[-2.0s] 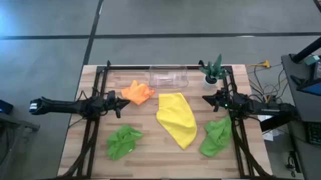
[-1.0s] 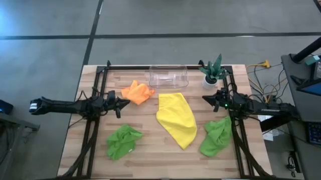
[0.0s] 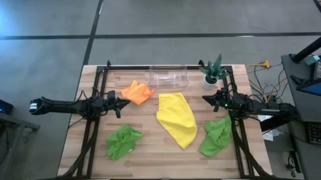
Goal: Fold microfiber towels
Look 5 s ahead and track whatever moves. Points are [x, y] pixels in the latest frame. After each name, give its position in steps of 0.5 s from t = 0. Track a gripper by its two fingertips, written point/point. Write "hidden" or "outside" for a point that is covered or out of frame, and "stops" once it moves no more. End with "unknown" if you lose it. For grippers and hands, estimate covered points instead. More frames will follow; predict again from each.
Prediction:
robot's left gripper: [131, 103]/[131, 103] [131, 103]/[131, 103] [131, 103]/[131, 103] [132, 100]/[132, 100] [119, 87]/[119, 87] [124, 97]/[124, 97] [152, 94]/[152, 94] [151, 87]/[151, 87] [145, 90]/[145, 90] [143, 91]/[143, 91] [137, 96]/[137, 96]
robot's right gripper: [202, 97]/[202, 97] [202, 97]/[202, 97] [204, 91]/[204, 91] [204, 91]/[204, 91] [216, 83]/[216, 83] [210, 89]/[210, 89] [186, 108]/[186, 108] [181, 102]/[181, 102] [186, 106]/[187, 102] [172, 108]/[171, 103] [163, 104]/[162, 100]

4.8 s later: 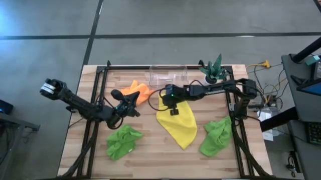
yellow microfiber towel: [177, 119] [177, 119] [177, 119] [177, 119] [177, 121] [178, 125] stops
robot's left gripper: [139, 92]/[139, 92] [135, 101]/[135, 101] [136, 102]/[136, 102] stops
robot's right gripper: [164, 105]/[163, 101] [162, 101]/[160, 97] [161, 100]/[159, 96] [162, 100]/[161, 98] [163, 103]/[163, 103] [162, 109]/[162, 108] [163, 104]/[161, 102] [168, 99]/[167, 96] [171, 90]/[171, 88] [178, 89]/[178, 87] [176, 94]/[175, 91]

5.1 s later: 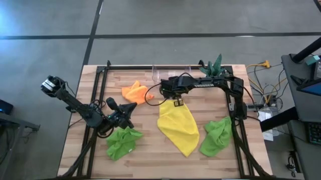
robot's right gripper: [174, 94]/[173, 92] [165, 87]/[165, 84] [168, 83]/[168, 81] [166, 86]/[166, 84] [160, 86]/[159, 83] [162, 88]/[162, 85] [167, 88]/[167, 85] [168, 94]/[168, 91] [163, 94]/[163, 92] [164, 106]/[163, 103] [164, 108]/[162, 103]

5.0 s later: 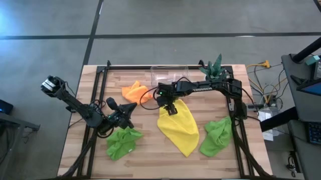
yellow microfiber towel: [179, 126] [177, 125] [175, 124] [171, 108] [167, 92] [167, 92] [168, 96] [170, 100] [170, 96] [170, 94] [171, 93]
robot's left gripper: [137, 103]/[137, 103] [137, 103]/[137, 103] [137, 103]/[137, 103] [137, 103]/[137, 103] [140, 107]/[140, 107] [146, 95]/[148, 98] [147, 88]/[152, 95] [154, 97]/[157, 105] [156, 99]/[157, 107] [158, 103]/[159, 111] [161, 102]/[162, 110]
robot's right gripper: [164, 108]/[162, 103] [163, 111]/[162, 108] [162, 104]/[162, 103] [167, 86]/[167, 86] [173, 75]/[173, 75] [171, 71]/[171, 71] [170, 84]/[170, 84] [170, 85]/[170, 85] [172, 79]/[172, 79] [174, 75]/[174, 75] [173, 75]/[173, 75]

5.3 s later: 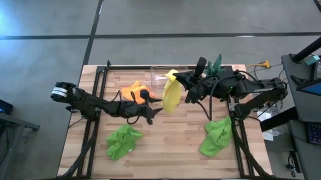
yellow microfiber towel: [172, 93] [171, 93] [168, 95] [164, 98] [160, 100] [168, 114] [175, 146] [173, 160] [171, 154] [174, 135] [172, 126]
robot's left gripper: [162, 100]/[163, 108] [162, 103]/[163, 105] [158, 97]/[158, 97] [147, 95]/[147, 95] [135, 99]/[135, 99] [144, 121]/[144, 121] [150, 152]/[150, 152] [149, 158]/[149, 158] [153, 142]/[153, 142] [151, 120]/[151, 120] [148, 106]/[148, 106]
robot's right gripper: [173, 75]/[173, 75] [173, 75]/[173, 75] [174, 77]/[174, 77] [181, 79]/[181, 79] [187, 81]/[187, 81] [191, 104]/[191, 104] [199, 134]/[199, 134] [197, 149]/[197, 149] [189, 137]/[189, 137] [187, 112]/[187, 112] [185, 102]/[185, 102]

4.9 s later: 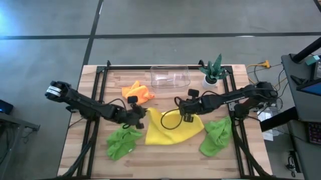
yellow microfiber towel: [173, 127] [172, 123] [172, 119] [172, 119] [172, 119] [172, 119] [172, 119] [167, 125] [164, 127] stops
robot's left gripper: [148, 109]/[148, 109] [146, 104]/[146, 104] [144, 97]/[145, 101] [150, 99]/[151, 104] [154, 113]/[155, 118] [148, 128]/[149, 132] [154, 132]/[155, 133] [147, 145]/[147, 145] [146, 137]/[146, 137] [136, 120]/[136, 120] [153, 116]/[153, 116]
robot's right gripper: [184, 104]/[184, 104] [185, 100]/[185, 100] [184, 100]/[184, 97] [188, 101]/[189, 99] [192, 107]/[192, 105] [198, 100]/[197, 99] [202, 104]/[201, 102] [205, 113]/[205, 111] [199, 120]/[199, 118] [188, 119]/[188, 117] [189, 113]/[190, 112]

